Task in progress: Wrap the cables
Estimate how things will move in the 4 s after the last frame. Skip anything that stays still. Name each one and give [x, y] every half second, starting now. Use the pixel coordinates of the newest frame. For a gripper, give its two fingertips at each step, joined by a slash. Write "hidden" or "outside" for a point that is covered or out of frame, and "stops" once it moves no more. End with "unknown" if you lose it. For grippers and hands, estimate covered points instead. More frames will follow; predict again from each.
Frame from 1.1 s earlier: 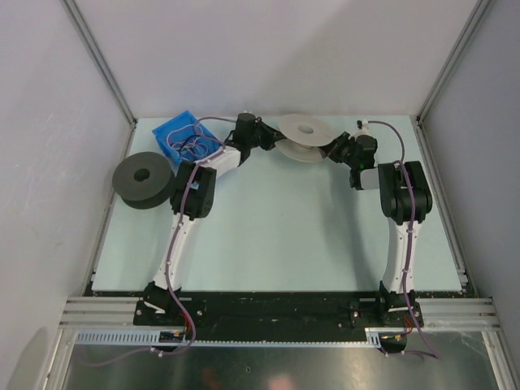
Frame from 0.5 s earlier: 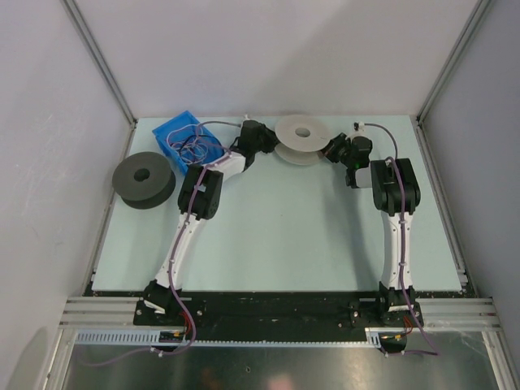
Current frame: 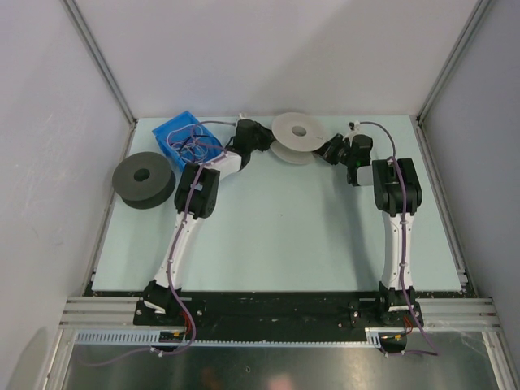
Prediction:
white spool: [297, 137] [297, 135] [296, 128] [297, 124] [294, 125] stops
robot's left gripper: [279, 137]/[280, 135] [280, 136]/[281, 134] [278, 130]/[278, 129] [281, 138]/[285, 133] [277, 146]/[282, 138] [271, 161]/[277, 151] [272, 160]/[283, 152] [244, 148]/[266, 151] [197, 165]/[223, 169]
robot's right gripper: [311, 149]/[312, 150] [310, 152]/[310, 152] [294, 149]/[294, 149] [299, 142]/[299, 142] [299, 141]/[299, 141] [301, 144]/[301, 144] [305, 151]/[305, 151] [320, 145]/[331, 144] [349, 175]/[372, 170]

